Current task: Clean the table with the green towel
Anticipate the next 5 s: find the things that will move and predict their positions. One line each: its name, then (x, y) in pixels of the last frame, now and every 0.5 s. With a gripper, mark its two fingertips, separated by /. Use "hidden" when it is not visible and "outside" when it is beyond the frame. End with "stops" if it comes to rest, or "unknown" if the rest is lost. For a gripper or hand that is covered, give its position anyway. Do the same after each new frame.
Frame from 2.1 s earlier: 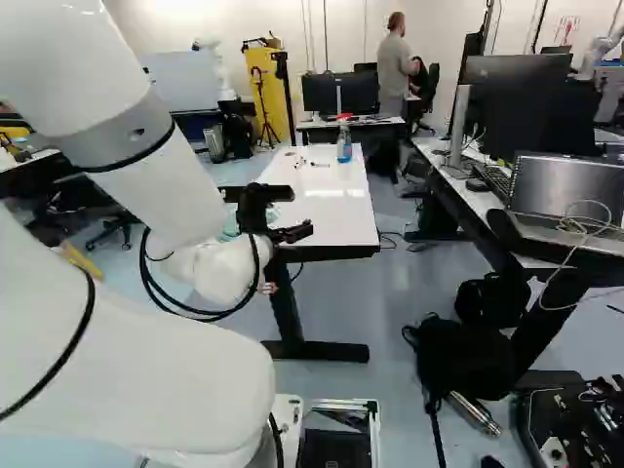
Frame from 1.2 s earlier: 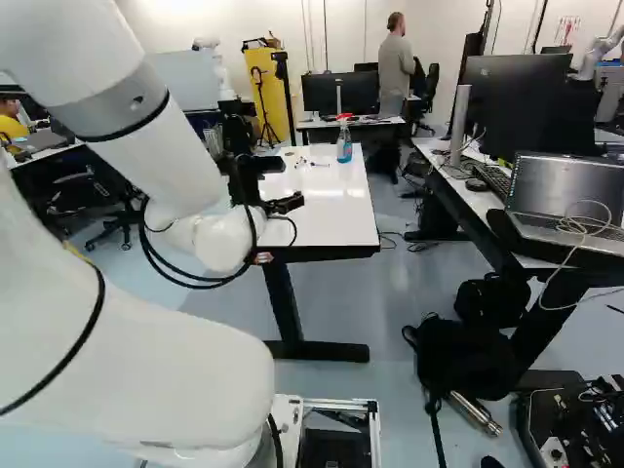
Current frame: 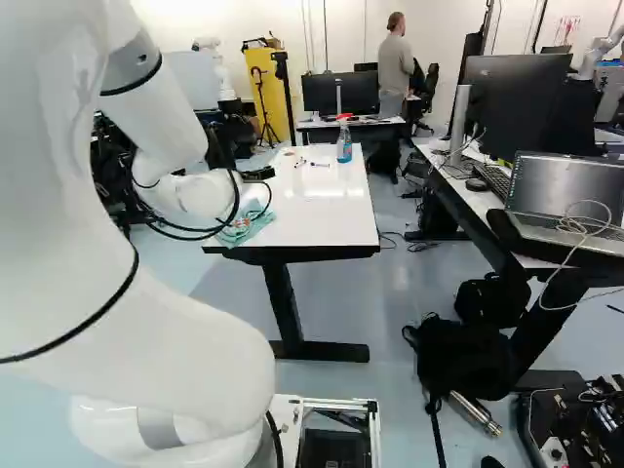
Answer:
black robot gripper: (222, 175)/(272, 171) (216, 176)/(263, 172) (215, 179)/(260, 174) (215, 184)/(260, 179) (216, 188)/(260, 182) (216, 191)/(260, 185) (218, 196)/(260, 190) (220, 203)/(261, 196) (223, 212)/(263, 205) (224, 214)/(264, 208) (235, 213)/(253, 210)

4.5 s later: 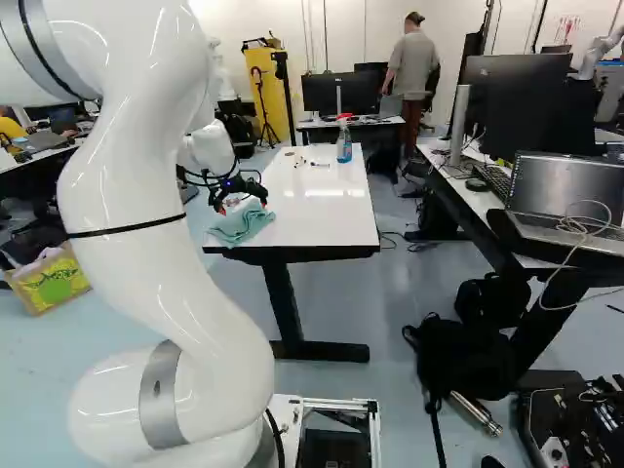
green towel: (242, 222) (241, 224) (244, 222) (251, 217) (259, 212) (269, 208) (283, 207) (297, 206) (312, 205) (327, 206) (333, 205)
black robot gripper: (224, 214)/(264, 208) (235, 213)/(253, 210) (244, 209)/(249, 208) (251, 201)/(256, 200) (257, 193)/(262, 192) (267, 188)/(272, 187) (282, 186)/(287, 185) (296, 185)/(301, 184) (311, 185)/(316, 184) (326, 185)/(331, 184) (333, 185)/(338, 184)

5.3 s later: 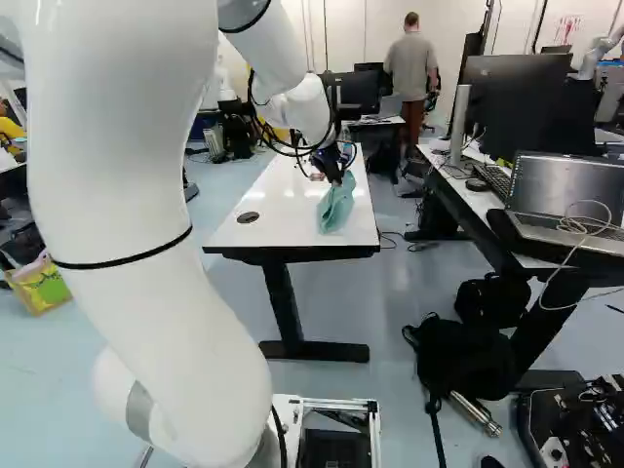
black robot gripper: (336, 184)/(341, 183) (333, 181)/(338, 180) (332, 184)/(337, 183) (331, 194)/(336, 193) (331, 199)/(336, 198) (331, 205)/(336, 204) (334, 202)/(339, 201) (336, 198)/(341, 198) (337, 196)/(342, 195) (332, 194)/(337, 193) (327, 192)/(331, 191)

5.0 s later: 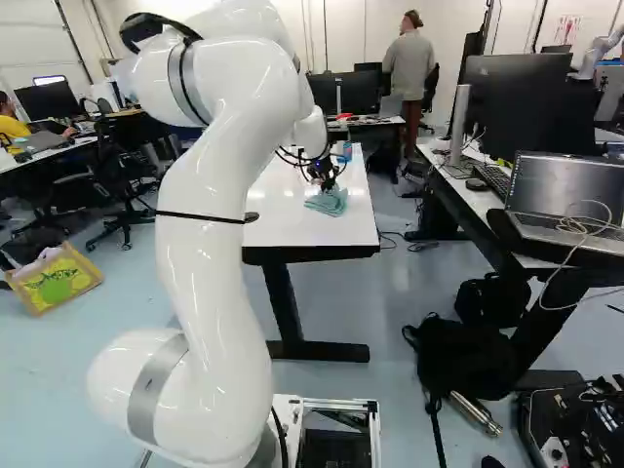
green towel: (328, 202) (325, 206) (326, 213) (334, 213) (340, 212) (343, 207) (337, 205) (332, 207) (331, 209) (331, 210) (337, 215)
black robot gripper: (327, 192)/(331, 191) (323, 196)/(328, 195) (325, 203)/(330, 202) (337, 203)/(342, 202) (346, 201)/(351, 200) (347, 195)/(352, 194) (337, 193)/(342, 192) (327, 196)/(331, 195) (327, 199)/(332, 198) (330, 201)/(334, 200) (339, 207)/(344, 206)

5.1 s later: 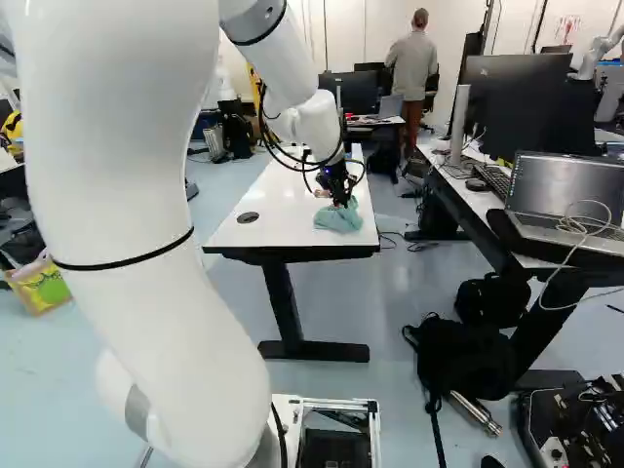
green towel: (338, 216) (338, 216) (339, 212) (336, 207) (327, 203) (316, 199) (313, 200) stops
black robot gripper: (341, 208)/(346, 207) (341, 208)/(346, 207) (339, 196)/(344, 195) (331, 189)/(336, 188) (321, 184)/(326, 183) (310, 181)/(315, 180) (307, 185)/(312, 184) stops

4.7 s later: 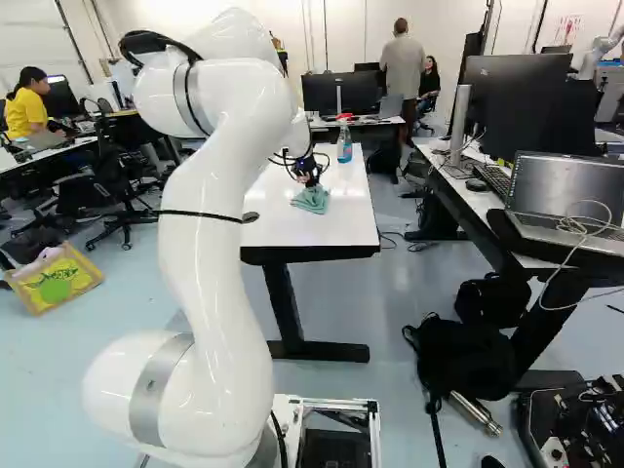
black robot gripper: (311, 188)/(316, 187) (306, 189)/(310, 188) (301, 190)/(306, 189) (300, 194)/(305, 193) (309, 195)/(314, 194) (318, 191)/(323, 190) (314, 187)/(319, 186) (306, 188)/(310, 187) (299, 192)/(304, 191) (301, 197)/(306, 196) (304, 198)/(309, 197)

